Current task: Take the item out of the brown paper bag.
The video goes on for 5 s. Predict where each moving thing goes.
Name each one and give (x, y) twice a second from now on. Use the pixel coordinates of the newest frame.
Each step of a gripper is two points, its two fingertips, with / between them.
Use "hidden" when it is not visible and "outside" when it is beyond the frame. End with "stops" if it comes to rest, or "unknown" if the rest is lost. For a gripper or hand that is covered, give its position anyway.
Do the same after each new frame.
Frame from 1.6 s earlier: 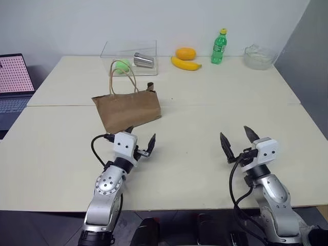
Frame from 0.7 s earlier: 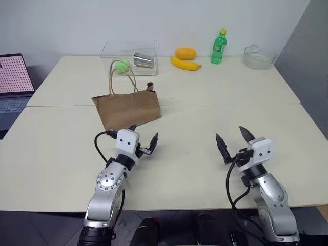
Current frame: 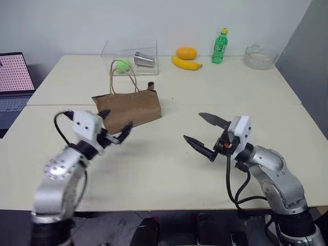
brown paper bag: (129, 108) (127, 108) (125, 108) (127, 105) (131, 101) (151, 103) (167, 111) (172, 112) (171, 112) stops
left gripper: (110, 110)/(133, 121) (107, 101)/(126, 115) (105, 92)/(118, 109) (113, 89)/(123, 100) (127, 87)/(130, 90) (148, 89)/(150, 92) (166, 97)/(168, 100) (172, 98)/(173, 101) (166, 88)/(168, 100) (151, 101)/(154, 116) (146, 131)/(148, 139)
right gripper: (183, 135)/(198, 113) (182, 137)/(197, 115) (181, 139)/(196, 117) (183, 146)/(198, 123) (187, 156)/(201, 133) (191, 153)/(209, 131) (195, 148)/(217, 128) (194, 146)/(216, 126) (191, 147)/(213, 127) (189, 149)/(208, 127) (186, 149)/(203, 126)

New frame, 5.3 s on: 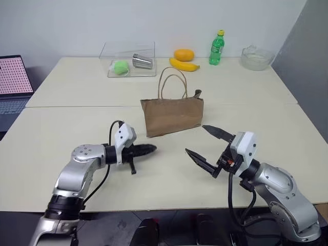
left gripper: (156, 147)/(157, 149) (151, 135)/(152, 137) (149, 125)/(150, 126) (149, 127)/(156, 135) (146, 126)/(160, 143) (146, 129)/(160, 148) (142, 139)/(155, 161) (137, 154)/(147, 179) (139, 144)/(151, 167) (141, 133)/(156, 155) (143, 129)/(159, 151)
right gripper: (185, 149)/(202, 126) (185, 151)/(201, 128) (185, 151)/(202, 128) (189, 135)/(207, 114) (196, 84)/(207, 71) (186, 90)/(189, 85) (183, 116)/(183, 113) (180, 141)/(181, 139) (182, 128)/(183, 126) (184, 116)/(185, 114) (184, 115)/(185, 112)

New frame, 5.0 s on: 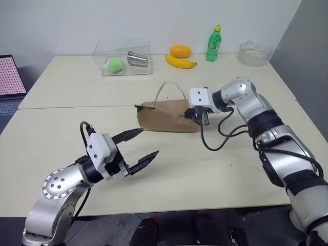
brown paper bag: (168, 115) (169, 129) (170, 136) (172, 135) (173, 136) (173, 135) (173, 132) (175, 129) (178, 127) (178, 124) (178, 122)
left gripper: (143, 129)/(159, 151) (133, 137)/(146, 161) (132, 127)/(142, 153) (151, 137)/(151, 164) (169, 144)/(165, 171) (183, 145)/(177, 160) (191, 139)/(188, 144) (194, 126)/(193, 129) (197, 103)/(197, 106) (197, 70)/(196, 72) (200, 70)/(199, 72)
right gripper: (184, 115)/(185, 112) (183, 132)/(184, 130) (177, 139)/(178, 137) (186, 169)/(191, 153) (191, 181)/(199, 161) (195, 192)/(202, 171) (179, 187)/(186, 166) (168, 180)/(175, 164) (176, 176)/(178, 172) (180, 176)/(181, 173) (183, 169)/(190, 158)

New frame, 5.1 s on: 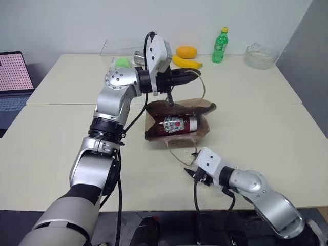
brown paper bag: (178, 122) (178, 122) (178, 126) (178, 130) (177, 131) (176, 129) (178, 131) (177, 134) (178, 134) (178, 127) (177, 127)
red ketchup bottle: (175, 125) (175, 126) (175, 128) (176, 130) (175, 130) (174, 129) (177, 130) (181, 131) (181, 129) (180, 115) (200, 112)
left gripper: (201, 72)/(200, 74) (200, 74)/(199, 77) (199, 77)/(198, 80) (196, 77)/(196, 80) (194, 74)/(193, 77) (195, 73)/(194, 76) (188, 71)/(189, 73) (184, 68)/(185, 70) stops
right gripper: (184, 168)/(192, 154) (181, 163)/(189, 144) (179, 152)/(185, 134) (175, 143)/(180, 126) (175, 141)/(178, 123) (176, 138)/(177, 122) (180, 139)/(181, 124) (187, 140)/(187, 122) (187, 139)/(187, 121) (183, 132)/(187, 105) (201, 129)/(207, 104)

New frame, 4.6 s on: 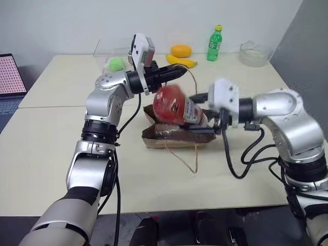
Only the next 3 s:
red ketchup bottle: (178, 108) (205, 113) (232, 119) (244, 121) stops
left gripper: (187, 67)/(187, 69) (187, 67)/(187, 70) (186, 68)/(187, 70) (184, 69)/(186, 73) (180, 69)/(185, 77) (159, 66)/(171, 82) (131, 97)/(148, 108)
right gripper: (180, 127)/(188, 98) (206, 129)/(212, 105) (232, 132)/(236, 111) (232, 135)/(242, 115) (207, 138)/(231, 120) (198, 129)/(221, 110) (203, 126)/(228, 109)

